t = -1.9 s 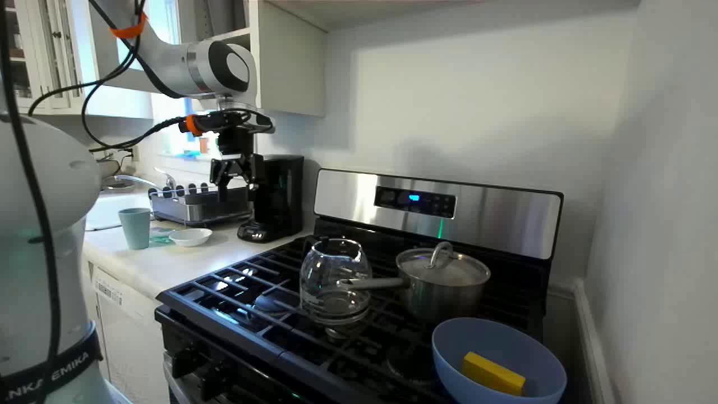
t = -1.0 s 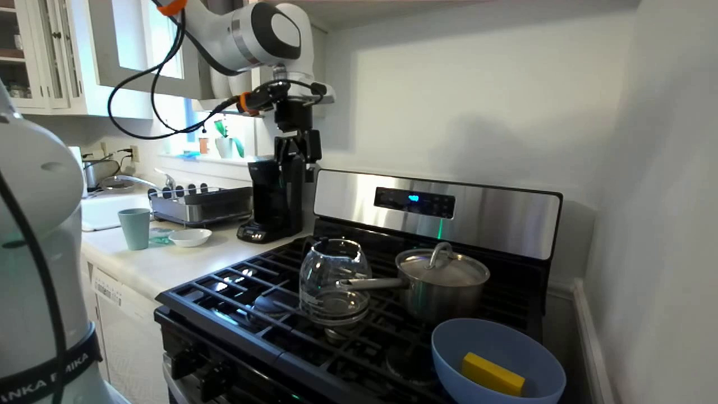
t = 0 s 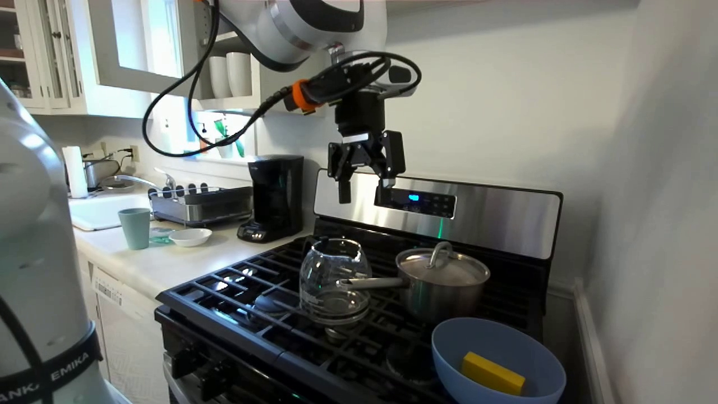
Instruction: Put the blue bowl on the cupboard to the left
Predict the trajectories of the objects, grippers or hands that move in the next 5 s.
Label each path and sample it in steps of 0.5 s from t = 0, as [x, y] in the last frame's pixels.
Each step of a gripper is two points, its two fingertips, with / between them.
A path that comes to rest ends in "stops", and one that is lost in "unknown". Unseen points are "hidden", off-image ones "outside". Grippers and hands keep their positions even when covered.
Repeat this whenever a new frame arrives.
blue bowl: [498, 366] [498, 366] [498, 366] [498, 366] [498, 366] [498, 366] [498, 366] [496, 365] [509, 333] [458, 253] [386, 207]
yellow block: [492, 374] [492, 374] [492, 374] [492, 374] [492, 374] [492, 374] [492, 374] [492, 374] [505, 338] hidden hidden
gripper: [386, 203]/[349, 203] [385, 202]/[349, 203] [417, 221]/[373, 213] [447, 270]/[400, 252] [467, 310]/[418, 288] [458, 334]/[413, 312] [445, 348]/[422, 336] [442, 341]/[439, 340] [449, 315]/[446, 314] [411, 240]/[408, 240] [339, 208]/[336, 209]

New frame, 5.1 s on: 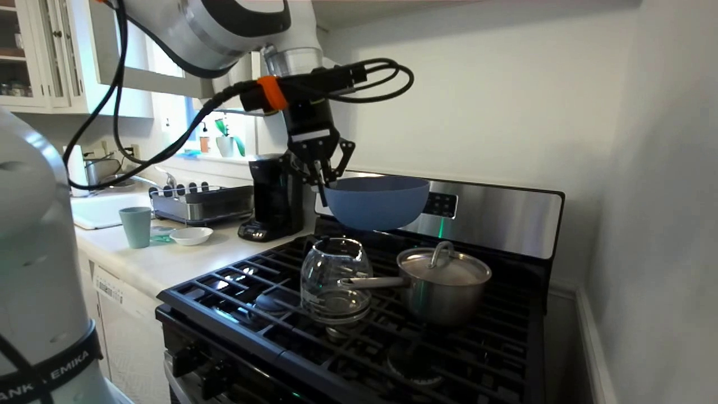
blue bowl: [376, 202] [377, 210] [329, 192] [279, 174] [240, 180] [200, 185] [190, 202] [183, 221] [175, 239] [175, 247] [172, 246]
gripper: [333, 205]/[330, 206] [333, 211]/[330, 211] [305, 196]/[303, 197] [249, 180]/[247, 181] [211, 182]/[209, 183] [176, 190]/[175, 190] [176, 191]/[175, 191] [165, 215]/[163, 216] [167, 243]/[166, 243] [171, 253]/[171, 253] [169, 253]/[169, 254]

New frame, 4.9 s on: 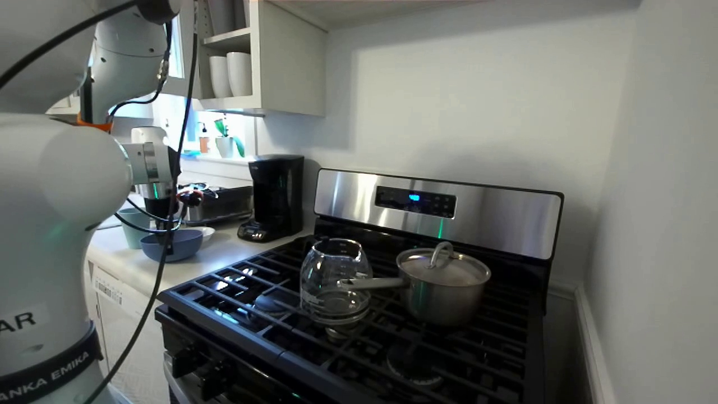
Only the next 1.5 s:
gripper: [170, 253]/[169, 253] [170, 251]/[168, 257] [174, 222]/[168, 235] [190, 205]/[170, 214]

